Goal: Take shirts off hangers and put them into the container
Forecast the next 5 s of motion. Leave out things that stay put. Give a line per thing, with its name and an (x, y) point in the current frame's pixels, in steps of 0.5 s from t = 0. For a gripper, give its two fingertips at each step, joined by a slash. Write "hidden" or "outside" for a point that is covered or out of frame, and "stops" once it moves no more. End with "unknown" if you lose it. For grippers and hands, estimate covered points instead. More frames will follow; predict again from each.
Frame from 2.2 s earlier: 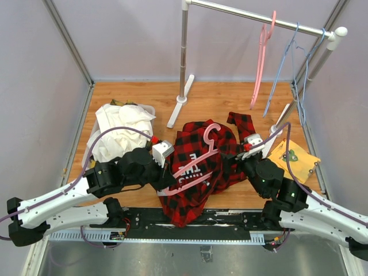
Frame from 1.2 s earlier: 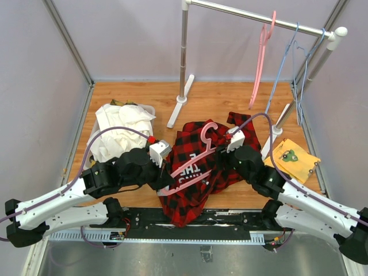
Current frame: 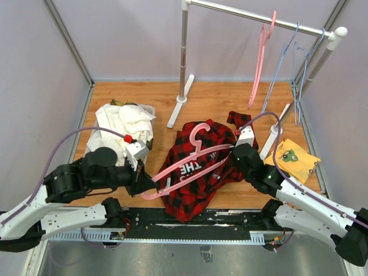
pink plastic hanger: (189, 162) (174, 137) (180, 131) (195, 103) (213, 73) (220, 55) (226, 45) (232, 44) (230, 45) (228, 46) (227, 48)
robot's left gripper: (157, 184)/(157, 185) (140, 167)/(141, 167) (153, 158)/(154, 159) (171, 133)/(171, 133) (193, 99)/(194, 100) (198, 81)/(199, 81) (203, 74)/(204, 74) (202, 81)/(217, 87) (173, 86)/(195, 95) (160, 127)/(178, 134) (164, 160)/(179, 161)
robot's right gripper: (234, 150)/(235, 150) (234, 148)/(236, 148) (208, 173)/(214, 163) (211, 178)/(218, 163) (212, 180)/(219, 161) (212, 176)/(221, 157) (214, 171)/(226, 154) (214, 170)/(227, 154) (218, 164)/(234, 149) (221, 162)/(239, 149) (220, 159)/(238, 148)

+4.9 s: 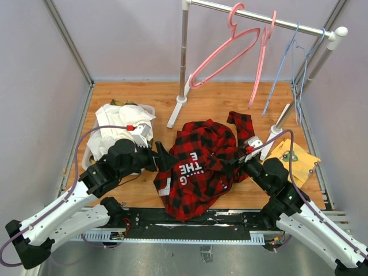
red and black plaid shirt: (202, 164) (202, 164) (202, 165) (203, 165) (203, 165) (205, 165) (211, 162) (211, 162) (195, 164) (175, 170) (183, 168)
robot's left gripper: (163, 157)/(179, 159) (168, 177)/(182, 177) (171, 190)/(186, 190) (173, 195)/(187, 194) (173, 187)/(185, 185) (178, 184)/(192, 181) (195, 167)/(213, 166) (203, 175)/(215, 178) (185, 161)/(185, 161) (172, 156)/(173, 156) (197, 149)/(199, 151)
robot's right gripper: (220, 159)/(239, 147) (217, 162)/(235, 153) (212, 163)/(230, 154) (205, 179)/(215, 167) (201, 186)/(205, 175) (210, 173)/(220, 158) (230, 155)/(250, 146) (237, 150)/(259, 146) (240, 149)/(262, 146) (234, 149)/(254, 144) (242, 150)/(262, 147)

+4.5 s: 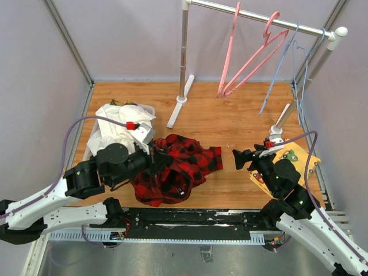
red and black plaid shirt: (175, 170) (183, 168) (192, 167) (193, 169) (199, 178) (183, 185) (178, 179) (178, 171) (166, 152) (147, 134) (133, 132)
robot's left gripper: (172, 155)/(172, 155) (197, 150)/(198, 151) (194, 144)/(212, 152) (192, 158)/(209, 165) (206, 173)/(207, 174) (187, 169)/(188, 169) (179, 164)/(181, 164) (178, 153)/(180, 154) (171, 144)/(173, 144) (118, 101)/(121, 101) (119, 129)/(121, 129)
robot's right gripper: (234, 149)/(254, 144) (241, 150)/(261, 147) (248, 152)/(269, 150) (244, 153)/(267, 150) (244, 152)/(267, 149) (244, 152)/(267, 149) (238, 153)/(260, 147) (229, 158)/(248, 146) (216, 169)/(231, 151) stops

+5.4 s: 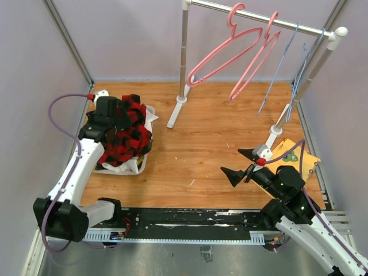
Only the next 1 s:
robot's left gripper: (104, 128)/(124, 120) (88, 112)/(111, 103) (89, 116)/(112, 107)
robot's right gripper: (221, 166)/(237, 150) (256, 150)/(279, 147) (266, 136)/(293, 137)

